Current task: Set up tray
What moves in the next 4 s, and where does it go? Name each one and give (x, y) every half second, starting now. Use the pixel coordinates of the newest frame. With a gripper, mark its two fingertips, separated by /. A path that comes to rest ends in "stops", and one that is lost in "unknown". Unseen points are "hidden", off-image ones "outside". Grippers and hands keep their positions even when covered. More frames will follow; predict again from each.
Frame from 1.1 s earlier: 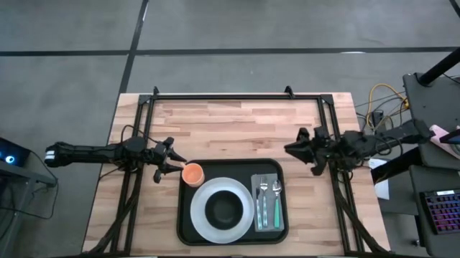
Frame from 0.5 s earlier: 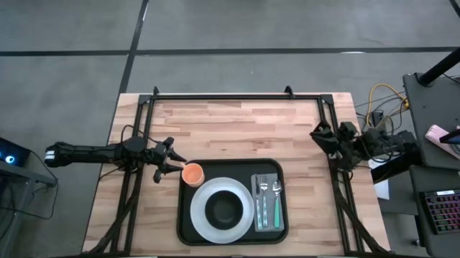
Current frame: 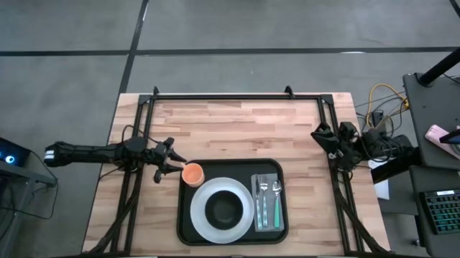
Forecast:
robot's right gripper: (313, 136)/(311, 134) (313, 135)/(311, 133) (306, 139)/(305, 136) (296, 148)/(295, 145) (292, 153)/(291, 150) stops

